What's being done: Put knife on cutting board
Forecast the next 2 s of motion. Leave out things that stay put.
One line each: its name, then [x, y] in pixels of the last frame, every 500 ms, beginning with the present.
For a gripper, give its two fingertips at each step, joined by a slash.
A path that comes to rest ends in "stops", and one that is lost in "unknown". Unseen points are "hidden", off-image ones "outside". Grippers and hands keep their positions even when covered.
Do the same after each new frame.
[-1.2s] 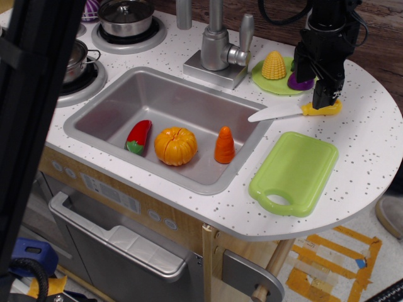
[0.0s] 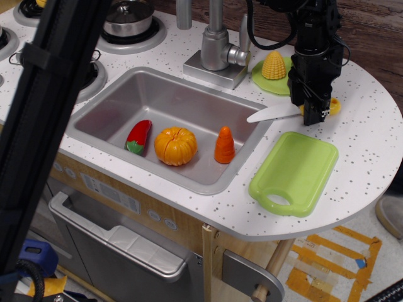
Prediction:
toy knife with yellow handle: [295, 111] [293, 99] [290, 103] [285, 134] [277, 154]
black robot gripper: [300, 107]/[310, 125] [298, 95]/[307, 110] [296, 99]/[306, 112] [292, 127]/[306, 140] [285, 145]/[300, 159]

